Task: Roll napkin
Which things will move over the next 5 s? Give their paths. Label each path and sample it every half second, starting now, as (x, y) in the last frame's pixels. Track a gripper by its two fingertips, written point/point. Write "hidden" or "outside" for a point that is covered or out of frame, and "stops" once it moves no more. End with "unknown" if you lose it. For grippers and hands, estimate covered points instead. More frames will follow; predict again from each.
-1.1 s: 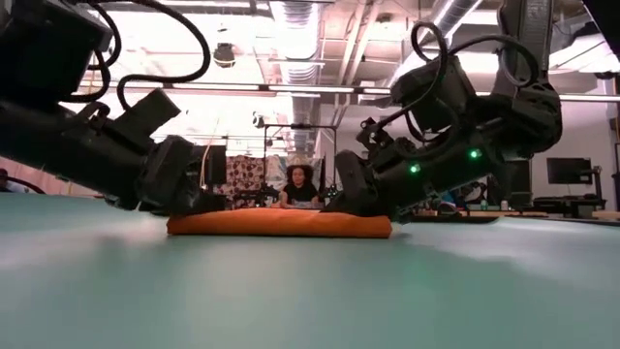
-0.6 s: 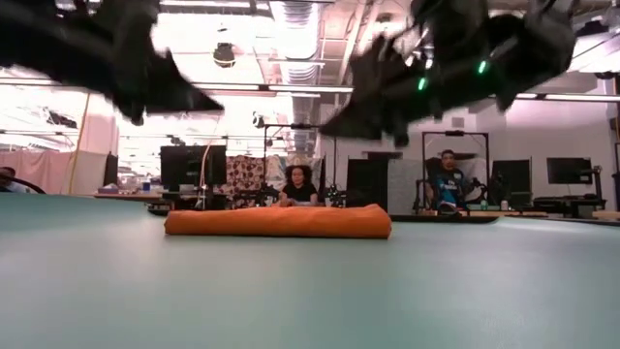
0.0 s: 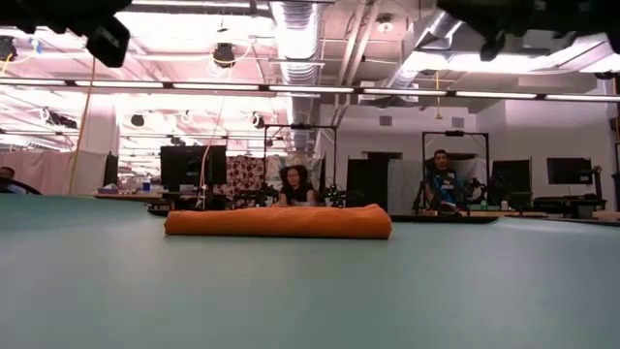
robot's left gripper: outside (120, 63)/(120, 63) (136, 80)/(136, 80) (123, 80)/(123, 80) stops
robot's right gripper: outside/(435, 4) (486, 29)/(483, 35) (485, 63)/(482, 69) (481, 100)/(479, 104) (484, 125)/(482, 129) stops

